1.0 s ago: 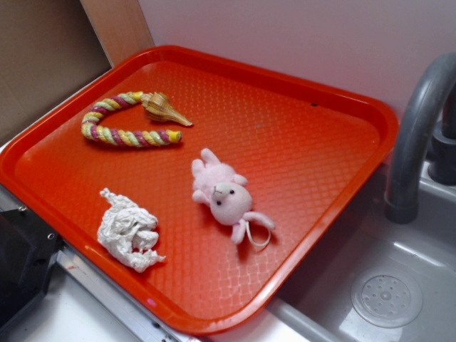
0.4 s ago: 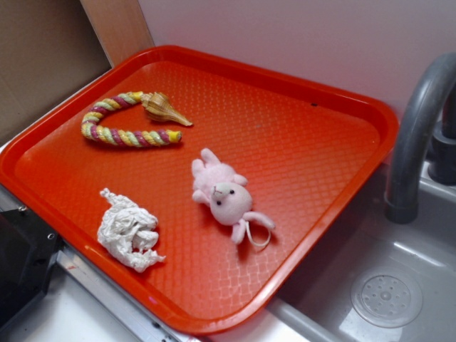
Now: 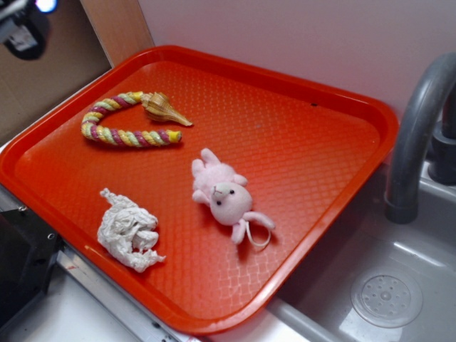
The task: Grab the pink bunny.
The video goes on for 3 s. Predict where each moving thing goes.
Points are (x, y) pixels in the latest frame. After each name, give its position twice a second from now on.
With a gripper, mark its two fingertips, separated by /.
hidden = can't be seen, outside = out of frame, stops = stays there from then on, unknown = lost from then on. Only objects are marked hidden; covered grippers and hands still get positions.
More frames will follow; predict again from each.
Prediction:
pink plush bunny: (224, 195) (224, 195) (224, 195) (224, 196) (224, 198) (207, 173) (178, 131)
robot's right gripper: (93, 16)/(87, 49) (190, 48)/(153, 95) (251, 122)/(206, 163) (271, 174)/(228, 213) (273, 200)/(231, 239) (264, 207)/(233, 241) (202, 130)/(194, 165)

